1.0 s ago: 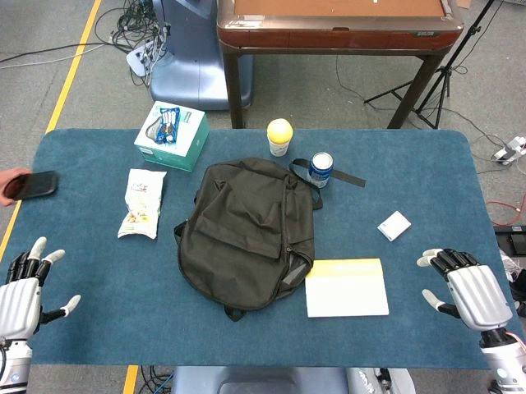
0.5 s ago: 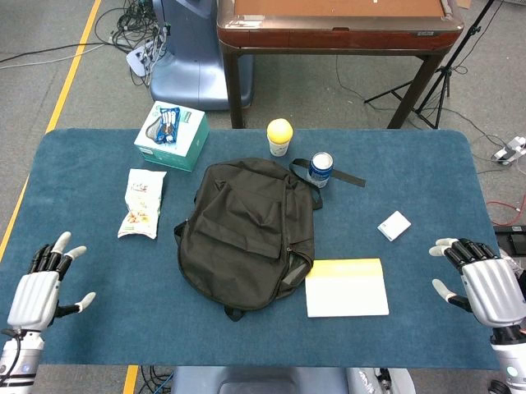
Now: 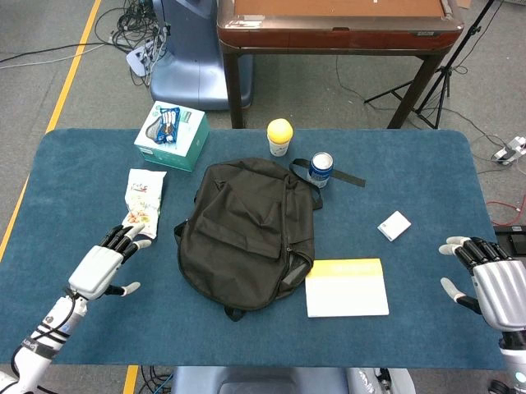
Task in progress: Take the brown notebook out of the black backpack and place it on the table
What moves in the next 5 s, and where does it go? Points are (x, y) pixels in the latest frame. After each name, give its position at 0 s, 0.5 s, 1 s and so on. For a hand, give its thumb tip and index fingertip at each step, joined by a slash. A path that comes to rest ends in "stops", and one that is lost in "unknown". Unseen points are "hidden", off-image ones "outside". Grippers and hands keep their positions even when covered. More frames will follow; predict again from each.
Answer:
left robot hand: (139, 284)/(150, 242) (173, 278)/(195, 238) (195, 277)/(221, 240) (213, 248)/(225, 222) (216, 235)/(225, 221) (226, 217)/(233, 207) (227, 199)/(232, 190) (223, 192)/(228, 183) (222, 191)/(227, 183) stops
right robot hand: (442, 280)/(440, 250) (445, 284)/(443, 253) (452, 287)/(450, 256) (456, 289)/(454, 259) (440, 294)/(436, 265) (406, 304)/(396, 275) (361, 310)/(346, 283) (316, 309)/(298, 285) (288, 302)/(269, 279) (275, 296)/(256, 273) (269, 292)/(249, 268)

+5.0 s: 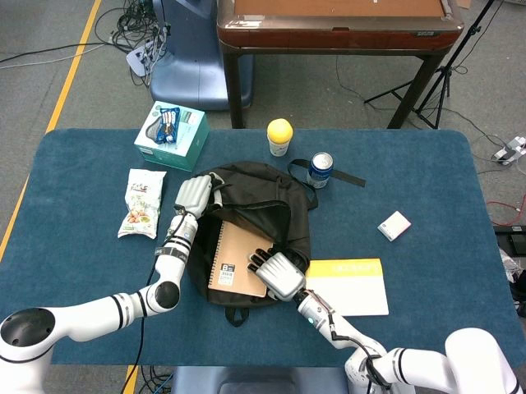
black backpack: (249, 233) (247, 232) (247, 231) (244, 230) (243, 230) (243, 230) (242, 230) (242, 230) (242, 230) (241, 230) (238, 231)
brown spiral notebook: (241, 259) (240, 258) (238, 256) (235, 252) (233, 248) (233, 245) (242, 264) (280, 263) (327, 250) (339, 250) (334, 248)
left robot hand: (218, 191)/(223, 184) (215, 191)/(220, 183) (214, 190)/(219, 182) (210, 189)/(215, 181) (207, 188)/(212, 180) (206, 187)/(211, 178) (205, 190)/(211, 181) (207, 199)/(214, 190) (219, 225)/(223, 189) (210, 225)/(202, 185) (190, 218)/(178, 180)
right robot hand: (269, 292)/(249, 268) (264, 290)/(242, 266) (261, 287)/(239, 263) (254, 282)/(236, 261) (250, 275)/(235, 259) (249, 268)/(237, 254) (264, 260)/(255, 252) (307, 254)/(296, 244) (357, 242)/(346, 233) (368, 245)/(358, 236) (358, 239)/(349, 229)

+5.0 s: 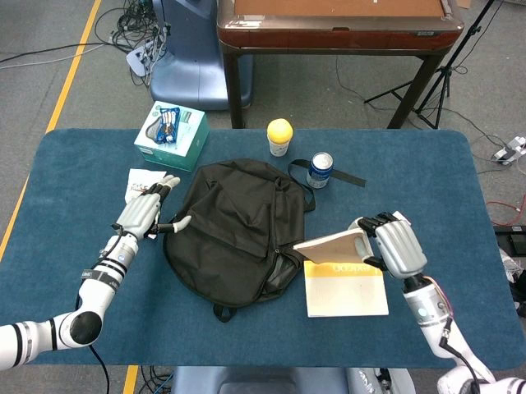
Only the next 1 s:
brown spiral notebook: (334, 248) (312, 229) (285, 259)
left robot hand: (190, 218)/(178, 180) (182, 215)/(170, 178) (168, 212)/(155, 169)
right robot hand: (358, 239)/(349, 229) (331, 223)/(326, 173) (344, 217)/(341, 161)

